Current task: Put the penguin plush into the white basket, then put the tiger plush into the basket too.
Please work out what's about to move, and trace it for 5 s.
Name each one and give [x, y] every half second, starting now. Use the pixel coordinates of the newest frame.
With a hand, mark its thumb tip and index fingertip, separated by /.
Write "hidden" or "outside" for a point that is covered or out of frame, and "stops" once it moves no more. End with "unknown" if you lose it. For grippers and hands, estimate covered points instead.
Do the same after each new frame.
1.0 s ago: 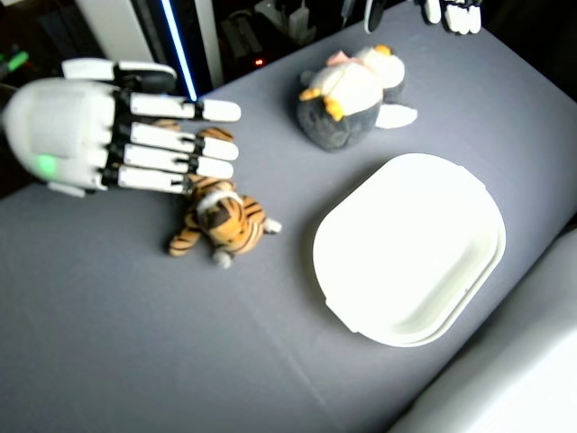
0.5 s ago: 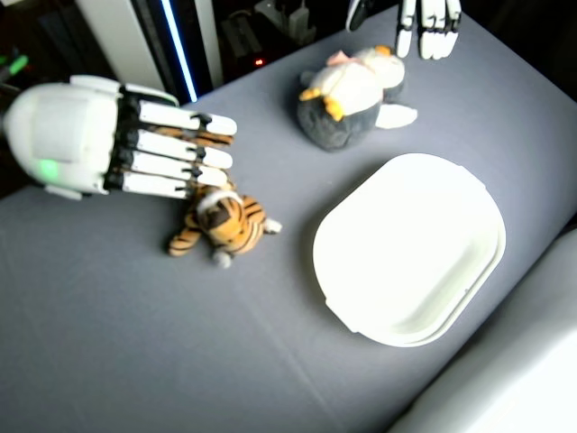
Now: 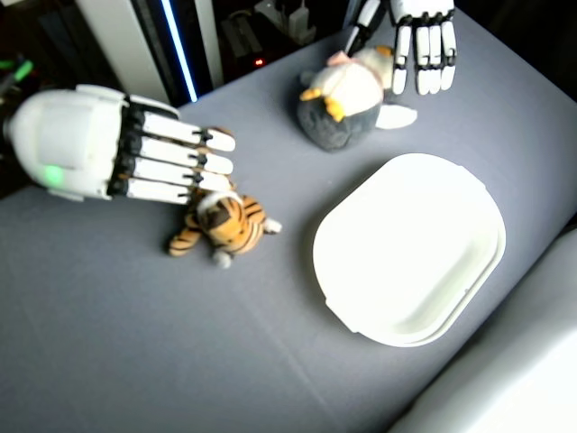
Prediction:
penguin plush: [352, 97] [359, 95] [410, 109] [460, 123] [467, 140] [463, 157] [459, 174] stops
tiger plush: [206, 192] [206, 192] [206, 192] [206, 192] [206, 192] [206, 192] [206, 192] [208, 192] [214, 191] [230, 193] [293, 217]
left robot hand: [178, 117]/[234, 143] [176, 128]/[229, 153] [175, 131]/[228, 156] [173, 133]/[227, 159] [170, 132]/[223, 149] [167, 129]/[217, 135] [163, 127]/[212, 122] [167, 153]/[215, 158] [185, 159]/[233, 165] [201, 152]/[250, 156] [267, 157]/[324, 153]
right robot hand: [347, 55]/[398, 92] [371, 52]/[398, 97] [413, 58]/[451, 97] [455, 64]/[505, 97] [448, 58]/[501, 81] [428, 49]/[482, 61] [409, 41]/[463, 40] [406, 44]/[454, 45] [409, 47]/[452, 55] [408, 50]/[451, 61] [403, 53]/[446, 65]

